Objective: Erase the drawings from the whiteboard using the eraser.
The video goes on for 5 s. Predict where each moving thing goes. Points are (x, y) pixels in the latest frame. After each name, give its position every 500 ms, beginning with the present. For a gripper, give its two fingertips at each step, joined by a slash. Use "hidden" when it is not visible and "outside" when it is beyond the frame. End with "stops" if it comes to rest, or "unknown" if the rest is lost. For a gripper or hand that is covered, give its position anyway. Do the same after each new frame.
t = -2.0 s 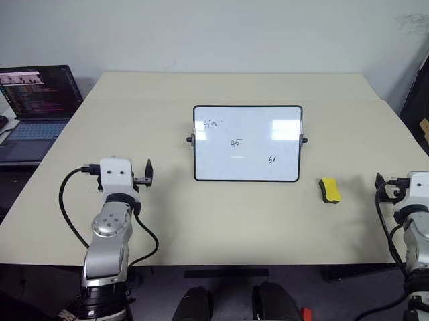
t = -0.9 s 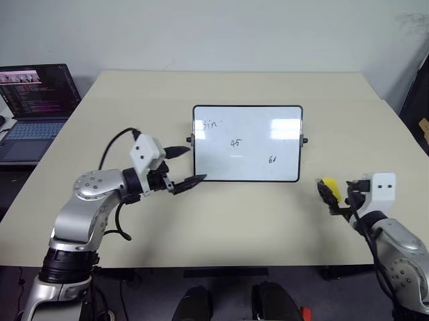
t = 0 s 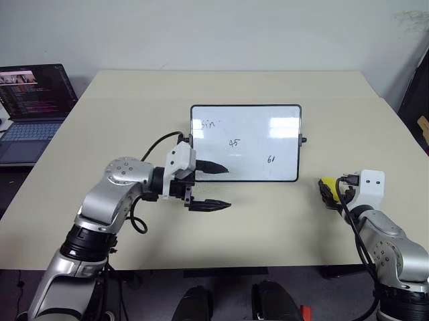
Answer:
yellow and black eraser: (329, 190) (331, 189) (332, 187) (263, 142) (204, 118) (205, 114) (194, 130) (200, 127) (212, 123) (215, 123) (216, 124)
left gripper: (229, 171)/(231, 205) (231, 172)/(233, 205) (221, 167)/(229, 197) (172, 128)/(194, 146) (166, 128)/(188, 145) (177, 128)/(197, 146) (179, 130)/(198, 148) (179, 131)/(199, 149) (181, 131)/(200, 150) stops
right gripper: (319, 180)/(341, 179) (322, 180)/(340, 178) (322, 177)/(340, 176) (253, 143)/(266, 134) (198, 121)/(210, 112) (198, 118)/(209, 108) (188, 134)/(198, 122) (194, 131)/(204, 120) (205, 127)/(215, 116) (209, 127)/(219, 116) (209, 128)/(220, 117)

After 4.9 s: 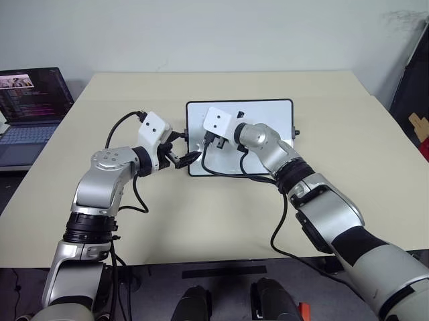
yellow and black eraser: (217, 124) (215, 125) (218, 118) (208, 123) (204, 117) (204, 119) (219, 108) (257, 155) (260, 173) (240, 145) (226, 149)
left gripper: (182, 134)/(201, 152) (183, 134)/(202, 153) (183, 135)/(202, 154) (183, 137)/(203, 156) (184, 138)/(204, 156) (185, 139)/(205, 157) (185, 139)/(205, 158) (186, 149)/(206, 167) (189, 153)/(208, 171) (195, 148)/(213, 166) (197, 147)/(215, 166)
right gripper: (210, 128)/(220, 116) (208, 128)/(219, 118) (211, 121)/(222, 111) (202, 126)/(213, 115) (198, 120)/(208, 109) (197, 123)/(207, 112) (208, 110)/(222, 100) (245, 158)/(257, 146) (249, 176)/(260, 164) (232, 148)/(243, 137) (218, 153)/(229, 142)

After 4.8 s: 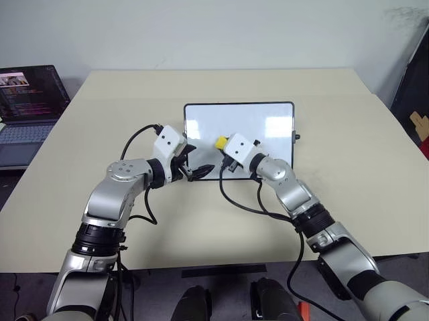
yellow and black eraser: (227, 146) (225, 154) (224, 160) (228, 147) (232, 134) (222, 155) (229, 144) (268, 191) (282, 175) (285, 145) (277, 142)
left gripper: (196, 147)/(214, 166) (197, 147)/(215, 166) (198, 148)/(216, 166) (197, 148)/(215, 166) (197, 148)/(215, 166) (196, 148)/(214, 166) (196, 149)/(214, 167) (202, 153)/(220, 174) (215, 150)/(231, 173) (221, 147)/(236, 170) (207, 150)/(222, 173)
right gripper: (219, 150)/(230, 139) (217, 158)/(228, 147) (217, 165)/(227, 153) (220, 151)/(230, 139) (224, 137)/(232, 125) (215, 159)/(223, 146) (218, 146)/(231, 136) (256, 193)/(267, 181) (272, 177)/(283, 165) (276, 146)/(289, 136) (269, 142)/(281, 133)

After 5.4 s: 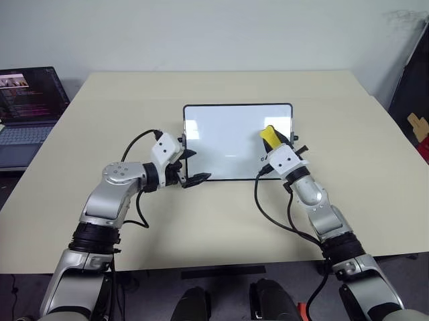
yellow and black eraser: (271, 139) (266, 156) (263, 168) (264, 157) (270, 158) (269, 163) (270, 132) (275, 163) (285, 173) (321, 176) (333, 185)
left gripper: (196, 152)/(211, 175) (210, 154)/(224, 177) (215, 153)/(228, 177) (205, 155)/(218, 177) (208, 155)/(221, 179) (210, 156)/(223, 179) (210, 157)/(223, 180) (213, 158)/(225, 181) (221, 159)/(232, 184) (249, 163)/(254, 194) (280, 171)/(278, 205)
right gripper: (263, 140)/(275, 130) (258, 157)/(269, 147) (256, 170)/(266, 160) (257, 159)/(268, 149) (264, 160)/(275, 151) (262, 166)/(273, 156) (263, 134)/(275, 124) (267, 166)/(279, 156) (278, 175)/(290, 166) (311, 175)/(327, 169) (323, 183)/(341, 177)

